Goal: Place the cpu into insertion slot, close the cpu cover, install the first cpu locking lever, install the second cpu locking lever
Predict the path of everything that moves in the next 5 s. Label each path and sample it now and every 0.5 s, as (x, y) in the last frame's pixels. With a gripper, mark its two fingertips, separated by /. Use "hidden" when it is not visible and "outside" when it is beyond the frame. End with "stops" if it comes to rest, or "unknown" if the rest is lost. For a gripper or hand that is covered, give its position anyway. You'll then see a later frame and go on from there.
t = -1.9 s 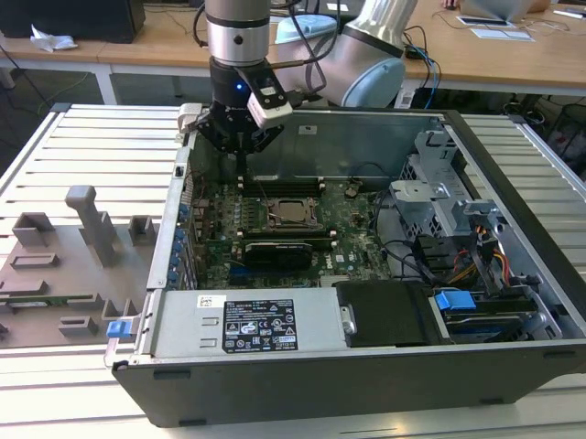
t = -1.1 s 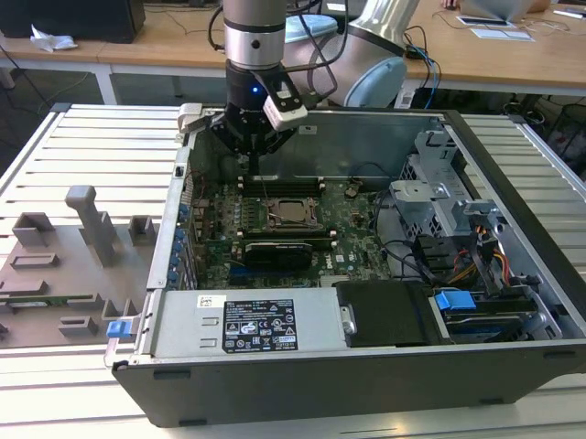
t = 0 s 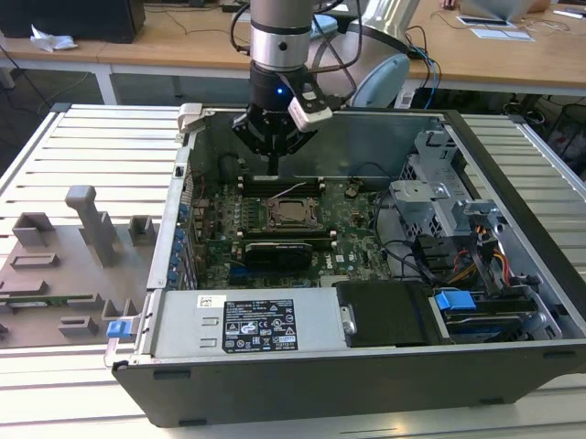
gripper: (275, 174)/(275, 174) (280, 175)/(280, 175) (279, 178)/(279, 178) (279, 180)/(279, 180) (279, 183)/(278, 183) (278, 183)/(278, 183) (278, 186)/(278, 186) (282, 190)/(282, 190) (293, 193)/(292, 193) (297, 196)/(297, 196) (299, 198)/(299, 198)

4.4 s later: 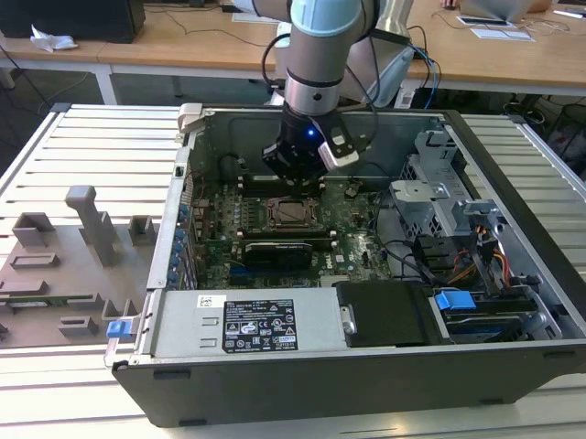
gripper: (297, 195)/(297, 195) (299, 198)/(299, 198) (299, 199)/(299, 199) (300, 197)/(299, 197) (300, 199)/(299, 199) (300, 200)/(300, 200) (300, 197)/(300, 197) (301, 193)/(301, 193) (302, 200)/(302, 200) (303, 209)/(303, 209) (304, 214)/(304, 214)

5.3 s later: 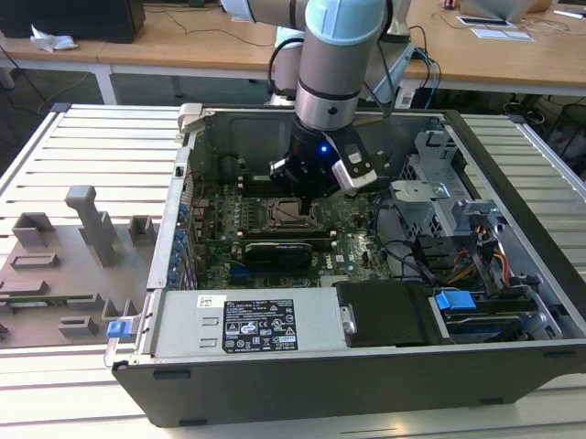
gripper: (304, 212)/(304, 212) (305, 205)/(305, 205) (306, 197)/(306, 197) (307, 189)/(307, 189) (308, 180)/(308, 180) (308, 179)/(308, 179) (308, 179)/(308, 179) (309, 180)/(308, 180) (309, 187)/(309, 187) (309, 196)/(308, 196) (307, 204)/(307, 204)

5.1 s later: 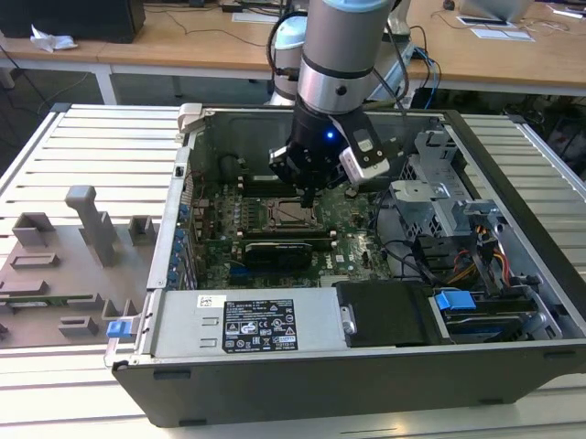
gripper: (305, 205)/(305, 205) (298, 207)/(298, 207) (294, 213)/(294, 213) (293, 210)/(292, 210) (291, 216)/(290, 216) (283, 221)/(282, 221) (276, 228)/(276, 228) (270, 230)/(269, 230) (265, 229)/(265, 229) stops

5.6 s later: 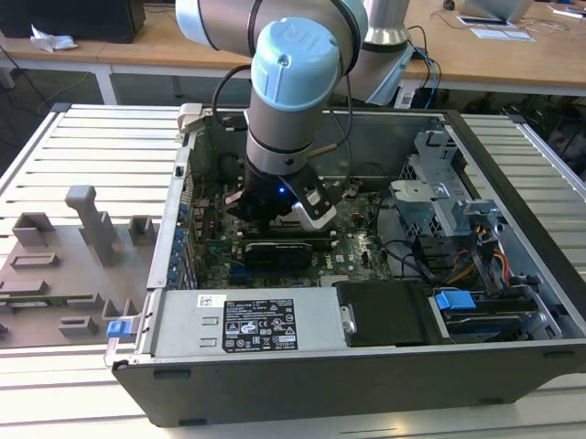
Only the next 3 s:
gripper: (264, 228)/(263, 228) (264, 226)/(263, 226) (267, 219)/(267, 220) (277, 222)/(276, 222) (287, 226)/(287, 226) (292, 221)/(292, 221) (294, 204)/(293, 204)

